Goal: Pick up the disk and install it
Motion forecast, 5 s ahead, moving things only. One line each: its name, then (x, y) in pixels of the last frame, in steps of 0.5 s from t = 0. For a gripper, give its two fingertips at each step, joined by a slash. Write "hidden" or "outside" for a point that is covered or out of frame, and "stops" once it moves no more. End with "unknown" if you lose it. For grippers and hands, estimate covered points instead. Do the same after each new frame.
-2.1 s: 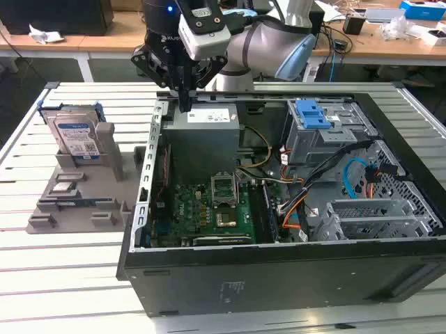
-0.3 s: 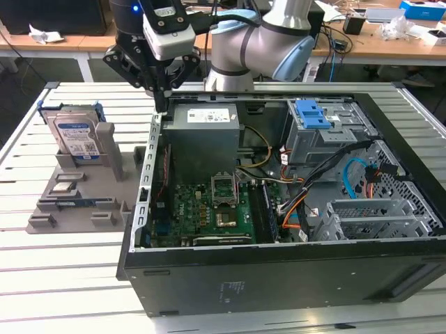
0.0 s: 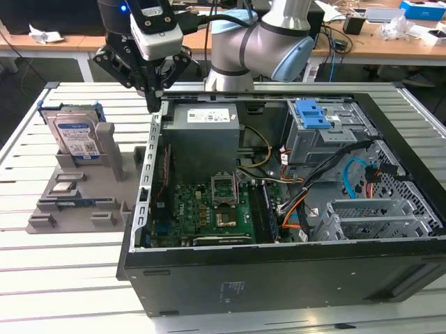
gripper: (163, 111)/(162, 111) (154, 111)/(153, 111) (147, 111)/(146, 111) (139, 111)/(138, 111) (131, 111)/(131, 111) (124, 111)/(123, 111) (117, 112)/(116, 112) (108, 112)/(107, 112) (100, 112)/(100, 112) (94, 112)/(93, 112) (86, 112)/(86, 112)

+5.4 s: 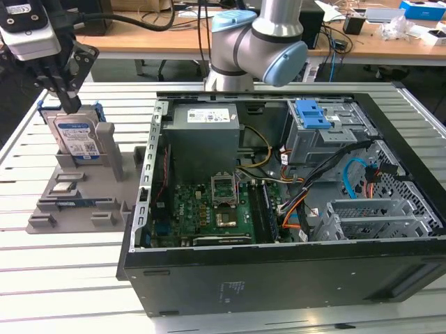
gripper: (80, 112)/(80, 112) (71, 112)/(70, 112) (64, 113)/(64, 113) (58, 113)/(58, 113) (48, 113)/(48, 113) (41, 113)/(40, 113) (33, 113)/(32, 113) (25, 113)/(25, 113) (18, 113)/(17, 113) (12, 114)/(12, 114) (6, 114)/(6, 114)

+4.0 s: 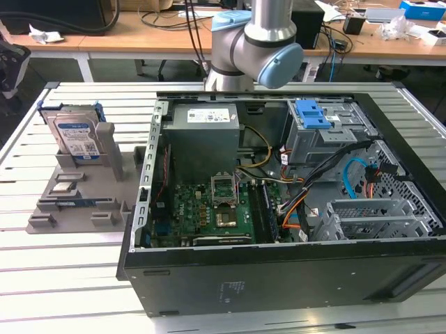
gripper: (18, 113)/(17, 113) (12, 114)/(12, 114) (6, 114)/(6, 114) (1, 114)/(1, 114) outside outside outside outside outside outside outside

